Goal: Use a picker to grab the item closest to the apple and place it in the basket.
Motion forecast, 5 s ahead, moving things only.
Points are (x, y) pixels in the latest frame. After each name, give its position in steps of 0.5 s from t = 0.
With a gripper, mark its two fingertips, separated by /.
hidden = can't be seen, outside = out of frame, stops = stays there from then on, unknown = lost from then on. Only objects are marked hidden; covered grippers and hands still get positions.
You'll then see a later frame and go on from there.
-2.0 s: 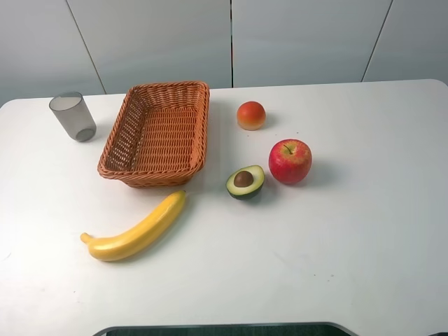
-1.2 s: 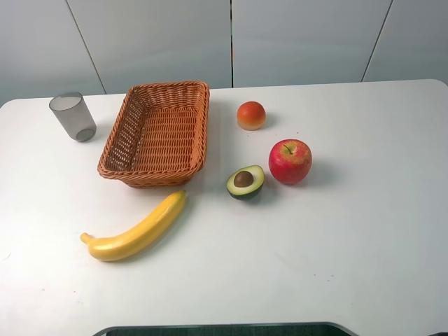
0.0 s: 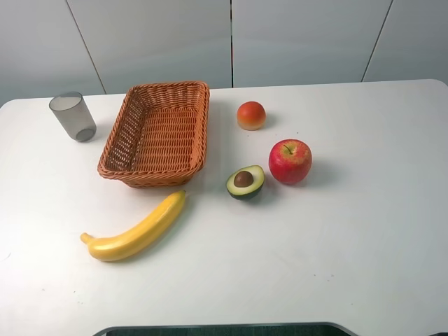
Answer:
black robot gripper: outside (353, 176)/(347, 168) (242, 184)/(240, 178) (225, 196)/(231, 182) (238, 192)/(245, 174) (249, 191)/(254, 170) (253, 199)/(256, 175) (254, 200)/(256, 175) (256, 200)/(258, 175) (259, 201)/(260, 174) (260, 200)/(260, 176)

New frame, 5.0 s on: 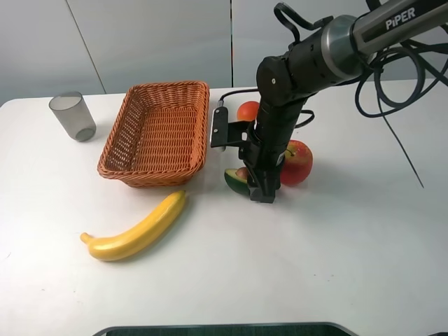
avocado half with brown pit: (244, 181) (244, 181) (243, 164) (235, 129) (175, 72) (145, 88) (147, 109) (143, 135) (153, 148) (148, 152) (151, 147)
black robot gripper: (260, 200)/(260, 176) (260, 200)/(260, 176) (262, 184)/(262, 160) (248, 154)/(253, 132) (174, 104)/(189, 85) (133, 122)/(153, 101) (133, 143)/(153, 121) (132, 145)/(182, 110) (130, 131)/(189, 99) (229, 106)/(283, 94) (374, 122)/(445, 128)

